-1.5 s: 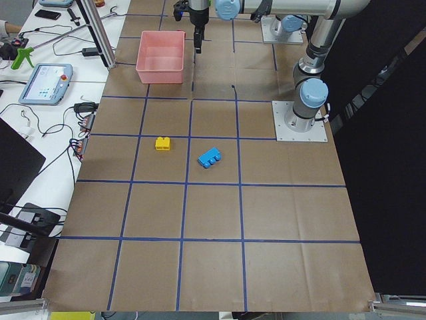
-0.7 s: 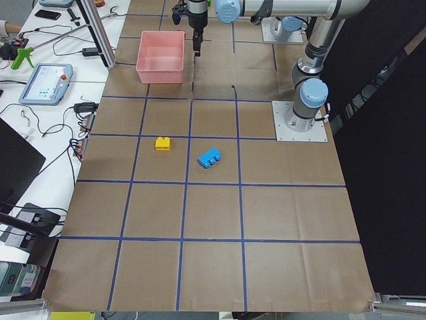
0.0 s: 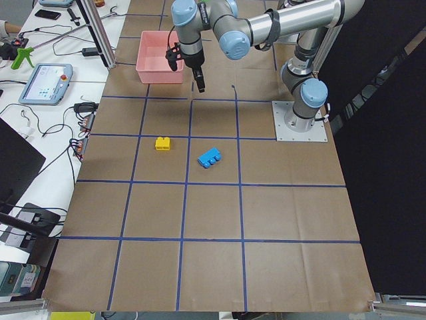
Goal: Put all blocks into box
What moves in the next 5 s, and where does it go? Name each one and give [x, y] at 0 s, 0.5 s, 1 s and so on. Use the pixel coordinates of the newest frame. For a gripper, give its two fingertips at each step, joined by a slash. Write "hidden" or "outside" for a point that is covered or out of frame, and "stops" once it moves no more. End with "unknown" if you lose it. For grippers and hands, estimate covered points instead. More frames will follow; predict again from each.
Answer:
blue block: [210, 157] [210, 157] [210, 157] [210, 157] [210, 157] [210, 157] [210, 157] [210, 157] [207, 152] [200, 136] [193, 119]
robot's left gripper: [202, 91]/[198, 76] [210, 123]/[200, 108] [223, 144]/[210, 131] [223, 152]/[209, 141] [218, 158]/[205, 147] [214, 164]/[202, 153] [215, 165]/[203, 154] [216, 166]/[204, 154] [213, 165]/[205, 157] [211, 164]/[203, 156] [198, 137]/[192, 128]
robot's right gripper: outside outside outside outside outside outside outside [206, 4]/outside [207, 5]/outside stops

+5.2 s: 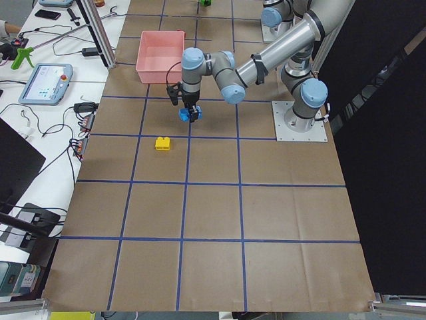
blue block: [190, 114] [177, 85] [164, 57] [169, 62] [173, 66] hidden hidden hidden hidden [175, 68] [175, 68]
green block: [206, 2] hidden hidden hidden hidden hidden hidden hidden hidden [170, 60] [170, 60]
robot's left gripper: [192, 123]/[188, 114] [173, 86]/[169, 78] [168, 64]/[162, 57] [172, 66]/[166, 58] [173, 64]/[165, 54] [168, 65]/[162, 53] [172, 84]/[168, 71] [174, 106]/[173, 92] [168, 125]/[170, 111] [165, 142]/[168, 127] [158, 151]/[163, 137]
robot's right gripper: [207, 5]/[204, 1] [206, 2]/outside outside outside outside [180, 4]/outside [173, 24]/[174, 18] [170, 47]/[173, 41] [164, 45]/[167, 35] [163, 21]/[164, 11] [170, 11]/[170, 2]

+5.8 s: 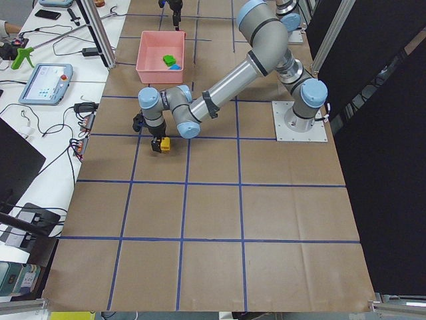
yellow block: [162, 143] [163, 143] [162, 133] [160, 105] [162, 90] [164, 76] [163, 67] [158, 69] stops
robot's left gripper: [160, 151]/[164, 137] [162, 151]/[165, 139] [162, 144]/[165, 134] [157, 110]/[162, 102] [157, 77]/[159, 70] [166, 63]/[165, 55] [168, 62]/[167, 51] [169, 56]/[169, 44] [179, 47]/[179, 35] [193, 50]/[193, 37] [199, 50]/[200, 38]
robot's right gripper: [179, 31]/[181, 23] [183, 39]/[185, 31] [185, 40]/[186, 34] [183, 38]/[184, 33] [183, 37]/[183, 34] [177, 28]/[178, 24] [178, 11]/[179, 8] [179, 7]/[180, 4] [172, 23]/[173, 20] [167, 43]/[169, 40] [162, 42]/[166, 33]

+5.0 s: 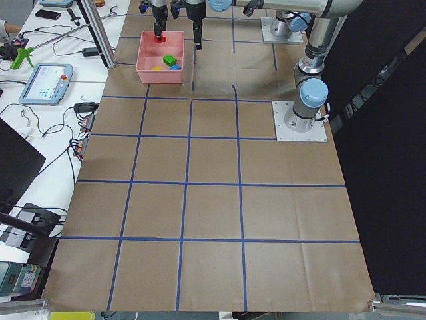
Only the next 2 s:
red block: [160, 39] [159, 44] [158, 50] stops
robot's right gripper: [162, 42]/[166, 33] [164, 31]/[167, 22] [176, 9]/outside outside outside

